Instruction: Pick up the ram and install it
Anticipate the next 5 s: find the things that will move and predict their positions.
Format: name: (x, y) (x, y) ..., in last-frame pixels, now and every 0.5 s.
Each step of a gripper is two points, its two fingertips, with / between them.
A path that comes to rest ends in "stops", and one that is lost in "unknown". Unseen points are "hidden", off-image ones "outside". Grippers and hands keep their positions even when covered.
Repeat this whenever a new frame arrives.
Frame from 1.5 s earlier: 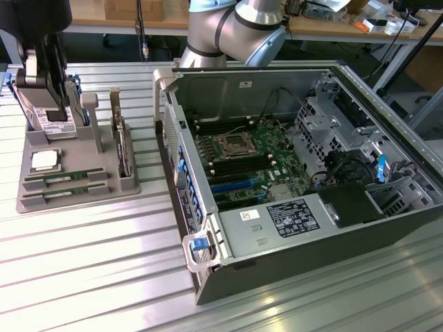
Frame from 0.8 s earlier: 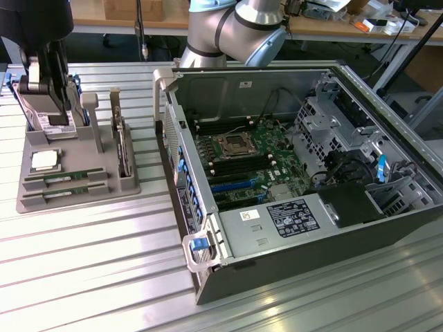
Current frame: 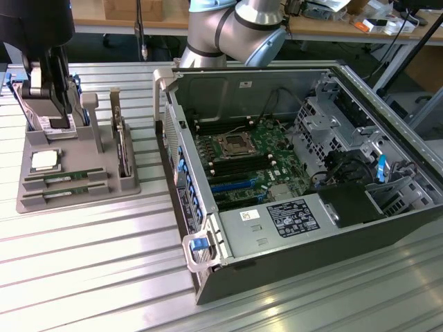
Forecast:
gripper: (64, 113)/(62, 126) (65, 116)/(63, 129) (65, 118)/(64, 131) (66, 120)/(65, 133) (67, 121)/(65, 134) (67, 124)/(66, 136) (68, 126)/(67, 138) (69, 127)/(67, 140) (69, 129)/(68, 142) (70, 131)/(69, 144) (71, 133)/(69, 146)

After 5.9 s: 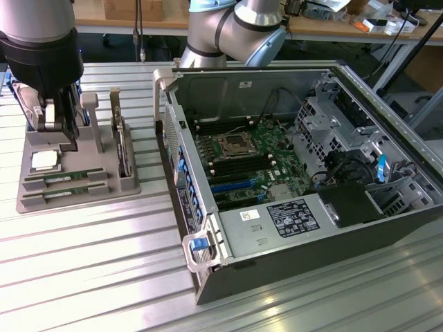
gripper: (72, 136)/(71, 149) (72, 138)/(71, 151) (73, 141)/(72, 153) (74, 143)/(73, 155) (74, 144)/(73, 157) (75, 146)/(74, 159) (76, 148)/(75, 161) (76, 150)/(75, 163) (77, 152)/(76, 164) (78, 154)/(77, 167) (79, 157)/(78, 169)

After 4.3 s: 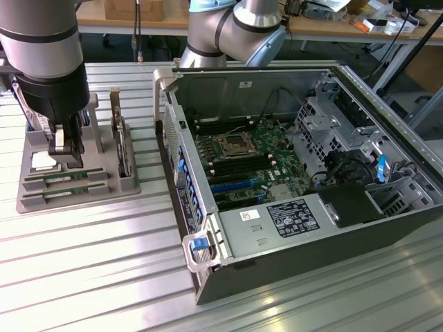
gripper: (77, 153)/(77, 166) (78, 156)/(78, 168) (79, 158)/(78, 170) (80, 160)/(79, 172) (81, 163)/(80, 175) (81, 166)/(81, 178) (78, 170)/(77, 182) (76, 174)/(75, 186) (75, 178)/(75, 190) (74, 181)/(74, 193) (72, 184)/(72, 195)

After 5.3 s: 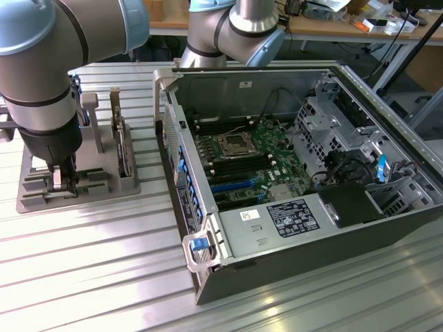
green RAM stick: (66, 192) (66, 192) (66, 192) (65, 190) (64, 188) (62, 185) (61, 181) (59, 179) (58, 176) (56, 174) (55, 171)
gripper: (72, 184)/(72, 195) (72, 189)/(72, 190) (72, 189)/(72, 190) (72, 188)/(72, 189) (70, 185)/(70, 186) (69, 183)/(69, 184) (68, 179)/(68, 180) (67, 176)/(67, 177) (66, 173)/(65, 174) (64, 170)/(64, 171) (63, 167)/(63, 168)

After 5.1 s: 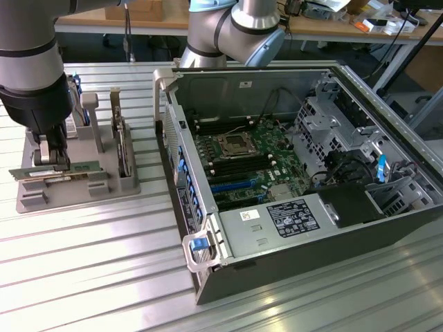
green RAM stick: (55, 170) (52, 164) (50, 160) (48, 155) (46, 150) (44, 145) (42, 140) (40, 136) (38, 131) (36, 127) (35, 122)
gripper: (63, 166)/(63, 167) (61, 161)/(61, 162) (59, 156)/(59, 157) (57, 151)/(57, 152) (56, 147)/(56, 148) (54, 142)/(54, 143) (52, 138)/(52, 139) (50, 133)/(50, 134) (48, 128)/(48, 129) (46, 123)/(46, 124) (44, 117)/(44, 119)

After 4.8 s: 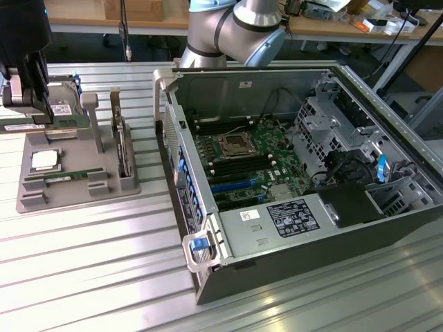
green RAM stick: (35, 124) (33, 119) (32, 115) (30, 110) (31, 109) (31, 107) (32, 106) (33, 104) (38, 104) (45, 103) (52, 103)
gripper: (45, 120)/(45, 121) (43, 115)/(43, 116) (41, 109)/(41, 111) (40, 106)/(39, 107) (38, 101)/(38, 102) (37, 100)/(37, 101) (37, 100)/(37, 101) (42, 99)/(41, 101) (49, 99)/(49, 100) (56, 99)/(56, 100) (61, 98)/(61, 99)

